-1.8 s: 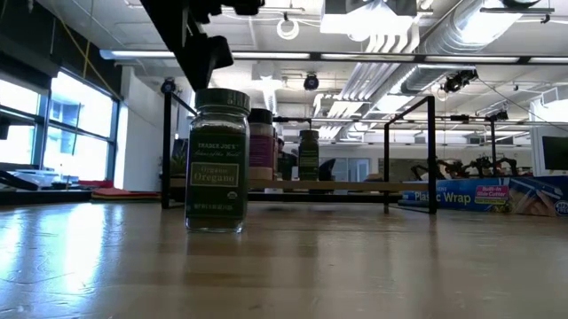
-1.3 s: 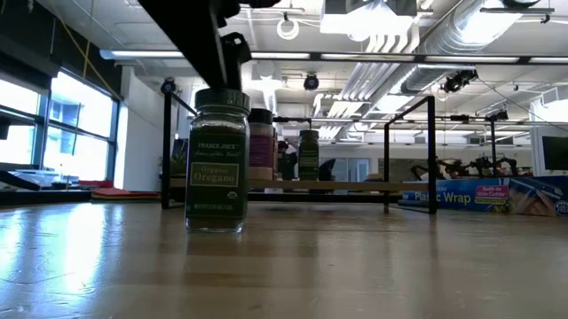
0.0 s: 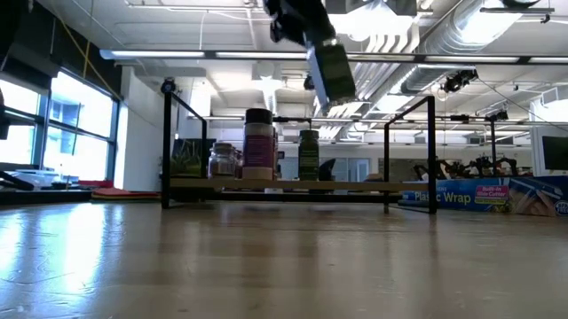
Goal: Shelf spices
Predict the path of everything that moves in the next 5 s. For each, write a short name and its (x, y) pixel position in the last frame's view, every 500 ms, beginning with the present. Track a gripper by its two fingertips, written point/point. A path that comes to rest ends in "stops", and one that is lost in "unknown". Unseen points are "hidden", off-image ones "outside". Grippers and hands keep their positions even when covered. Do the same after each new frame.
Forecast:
green oregano jar: (330, 71) (324, 98) (317, 125) (311, 152) stops
robot's left gripper: (325, 51)/(331, 37) (316, 116)/(320, 112) (317, 126)/(317, 127) (314, 126)/(311, 132) (312, 124)/(311, 131) (308, 101)/(312, 105) (303, 71)/(318, 66) (311, 66)/(326, 57) (307, 69)/(322, 58) (287, 78)/(298, 70) (279, 58)/(292, 46)
robot's right gripper: outside outside outside outside outside outside outside/(557, 33) outside outside outside outside

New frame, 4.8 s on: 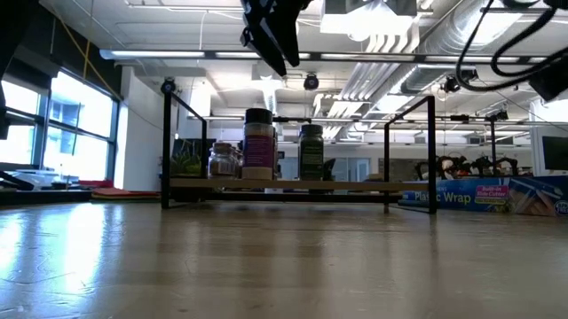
green spice jar: hidden hidden (491, 197) (460, 204) (461, 204) (429, 147) (347, 2) (332, 16) (321, 88) (315, 128) (313, 136)
robot's left gripper: (284, 76)/(296, 68) (258, 18)/(270, 7) outside outside outside outside outside outside outside outside outside
robot's right gripper: outside outside (425, 52)/(426, 53) (397, 69)/(389, 85) (441, 184)/(425, 187) (429, 229)/(424, 228) outside outside (311, 99)/(329, 107) (298, 127)/(316, 132) (296, 138)/(319, 143)

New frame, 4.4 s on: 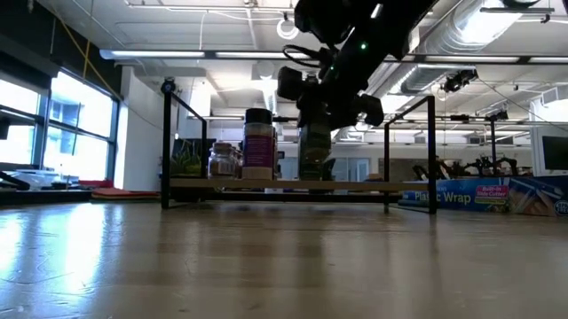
green spice jar: (315, 127) (314, 134) (312, 141) (311, 149) stops
robot's right gripper: (300, 124)/(318, 129) (296, 137)/(319, 142) (290, 127)/(314, 130) (301, 109)/(324, 112) (309, 142)/(318, 145) (303, 148)/(304, 148) (303, 116)/(304, 117) (336, 24)/(338, 31) outside outside outside

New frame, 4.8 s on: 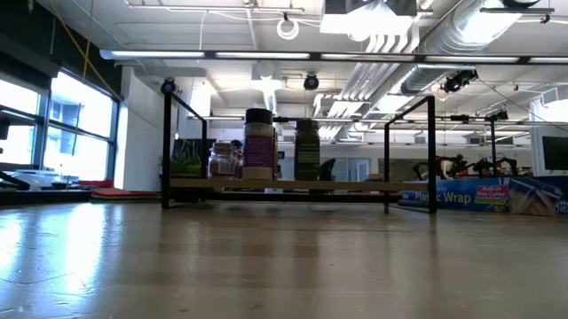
green spice jar: hidden hidden hidden hidden hidden hidden hidden hidden (320, 111) (316, 129) (318, 142)
robot's right gripper: outside outside outside outside outside outside (541, 14)/(535, 42) (413, 67)/(416, 81) (335, 89)/(338, 98) (326, 111)/(323, 116) (315, 123)/(314, 124)

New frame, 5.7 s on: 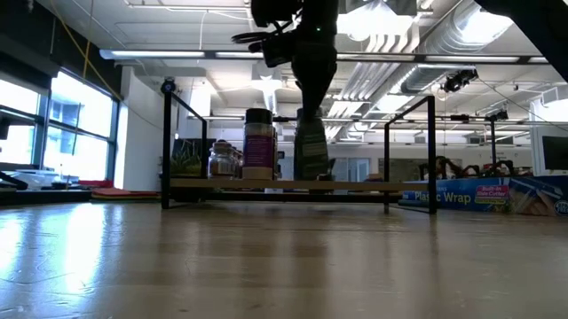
green spice jar: (311, 144) (298, 146) (298, 146) (298, 146) (298, 146) (297, 146) (294, 146) (293, 145) (292, 144) (293, 145) (299, 146)
robot's right gripper: (309, 122)/(309, 123) (304, 121)/(305, 122) (327, 111)/(328, 112) (277, 79)/(280, 86) (291, 99)/(292, 99) (295, 111)/(295, 111) (309, 114)/(309, 114) (313, 112)/(313, 112) (298, 98)/(298, 98) (288, 107)/(288, 107) (300, 117)/(300, 117)

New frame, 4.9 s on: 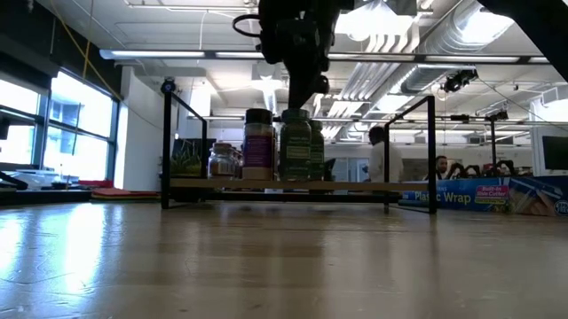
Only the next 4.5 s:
green spice jar: (296, 145) (311, 147) (320, 148) stops
wood and black metal spice rack: (299, 154) (304, 154) (314, 155) stops
pink salt bottle with purple label: (258, 144) (266, 145) (275, 147) stops
small corked glass jar: (222, 161) (231, 161) (241, 162) stops
robot's right gripper: (296, 116)/(296, 116) (312, 121)/(312, 121) (321, 119)/(321, 119) (324, 116)/(324, 116) (334, 105)/(334, 105) (329, 109)/(344, 120) (316, 117)/(333, 132) (314, 115)/(332, 131) (318, 117)/(334, 132) (309, 113)/(326, 130)

